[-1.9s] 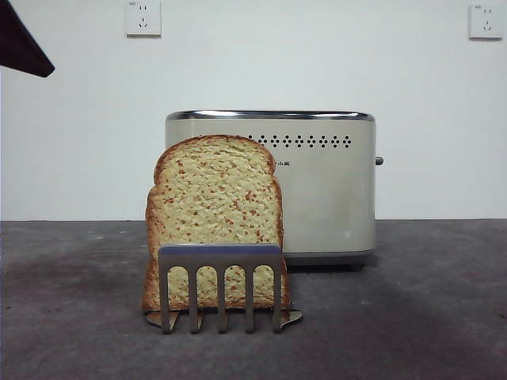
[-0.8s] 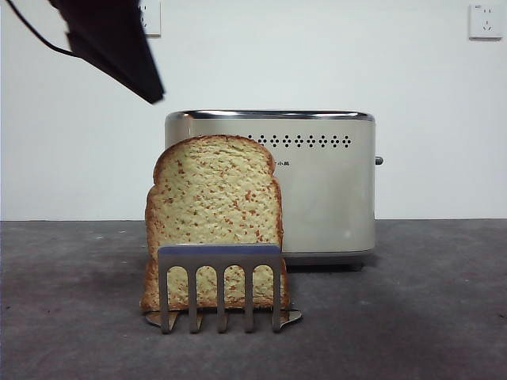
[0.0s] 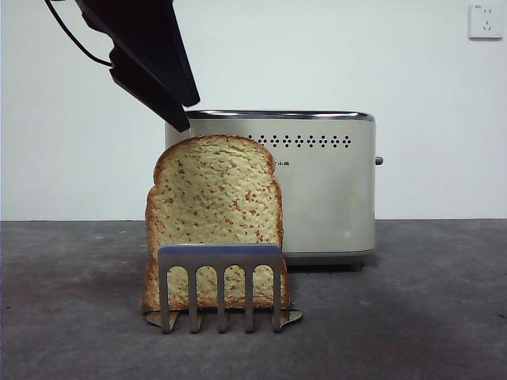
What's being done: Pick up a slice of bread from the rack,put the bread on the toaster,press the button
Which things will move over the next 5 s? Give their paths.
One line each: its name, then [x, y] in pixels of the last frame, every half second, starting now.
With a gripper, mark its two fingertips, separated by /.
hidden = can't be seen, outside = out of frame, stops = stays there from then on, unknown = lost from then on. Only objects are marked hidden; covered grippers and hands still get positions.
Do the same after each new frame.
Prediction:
slice of bread: [215, 223] [215, 223] [215, 223] [214, 222] [213, 221] [212, 166] [234, 41] [247, 0] [255, 19] [263, 43] [268, 64]
left gripper: [194, 102]/[185, 129] [216, 138]/[203, 154] [222, 168]/[211, 171] [216, 174]/[212, 172] [216, 162]/[213, 160] [214, 102]/[212, 101] outside outside outside outside [267, 26]/[264, 25]

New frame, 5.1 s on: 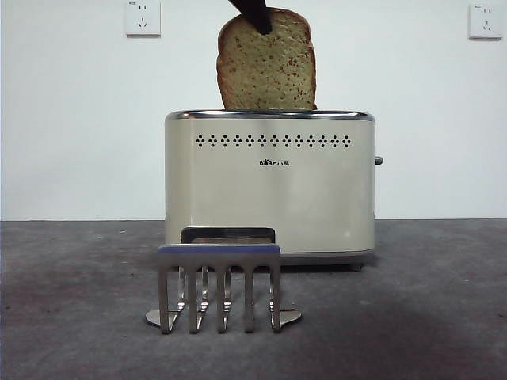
slice of bread: [267, 68] [266, 115] [271, 126] [271, 126] [271, 126] [271, 128] [270, 136] [271, 156] [271, 165] stops
grey toaster lever: [379, 161] [379, 161] [379, 161] [379, 161] [379, 161] [379, 163] [379, 170] [379, 187] [379, 203] stops
left gripper: [267, 32]/[265, 32] [268, 76]/[265, 75] [276, 82]/[270, 80] [260, 11]/[243, 9] outside outside outside outside outside outside outside
right gripper: outside outside outside outside outside [382, 103]/[385, 106] [376, 155]/[378, 159] [373, 177]/[376, 181] [372, 192]/[375, 196] stops

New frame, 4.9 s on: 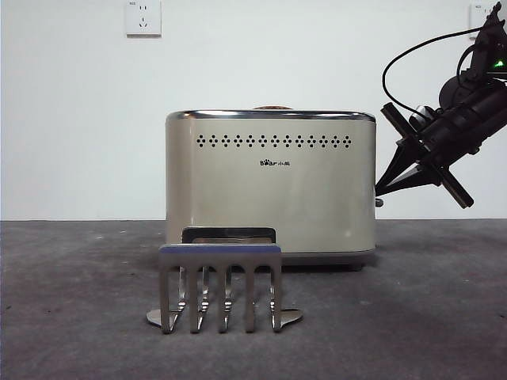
slice of bread: [271, 165] [271, 164] [269, 135] stops
grey toaster lever: [379, 203] [378, 194] [379, 168] stops
right gripper: [372, 192]/[375, 196] [373, 184]/[376, 187] [373, 133]/[376, 137] [414, 32]/[417, 35] outside outside outside outside [472, 5]/[478, 6] stops

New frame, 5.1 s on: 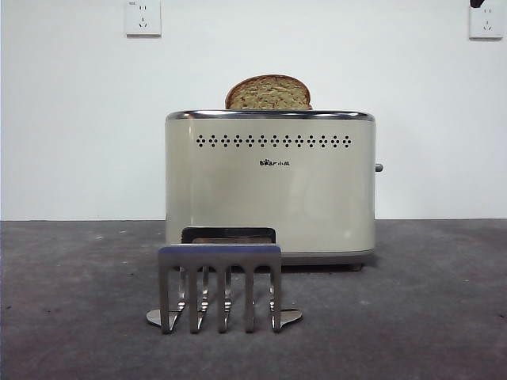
right gripper: [472, 6]/[478, 7] [482, 12]/[486, 14] [478, 27]/[483, 29] outside outside outside outside outside outside outside outside

